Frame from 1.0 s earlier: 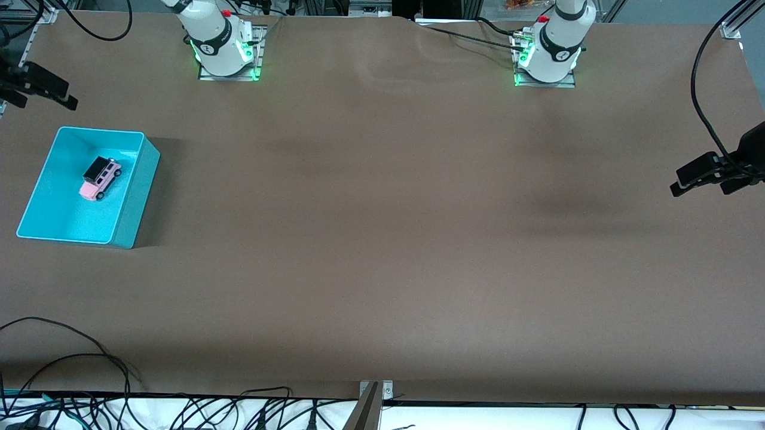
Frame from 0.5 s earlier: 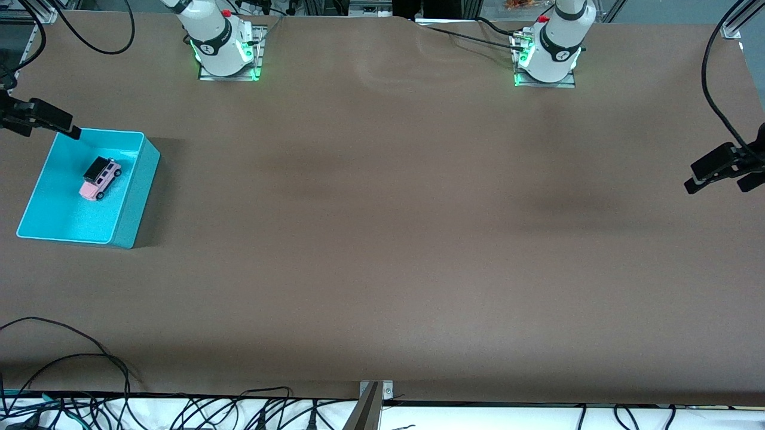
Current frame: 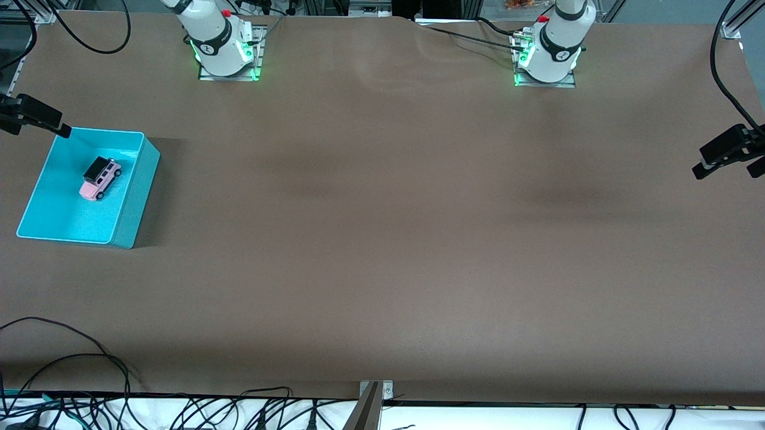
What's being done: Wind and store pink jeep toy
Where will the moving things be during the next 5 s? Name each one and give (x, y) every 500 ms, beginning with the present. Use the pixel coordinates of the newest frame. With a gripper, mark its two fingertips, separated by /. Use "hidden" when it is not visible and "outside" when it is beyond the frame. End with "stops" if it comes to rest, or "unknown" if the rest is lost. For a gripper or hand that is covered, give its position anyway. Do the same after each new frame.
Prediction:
left gripper: (67, 135)/(16, 131) (66, 135)/(15, 132) (67, 136)/(15, 132) (69, 144)/(18, 140) (67, 148)/(17, 144) stops
right gripper: (698, 176)/(752, 174) (690, 174)/(742, 173) (690, 173)/(742, 172) (687, 175)/(738, 174) (678, 177)/(729, 175) (677, 172)/(727, 171) (675, 167)/(725, 166) stops

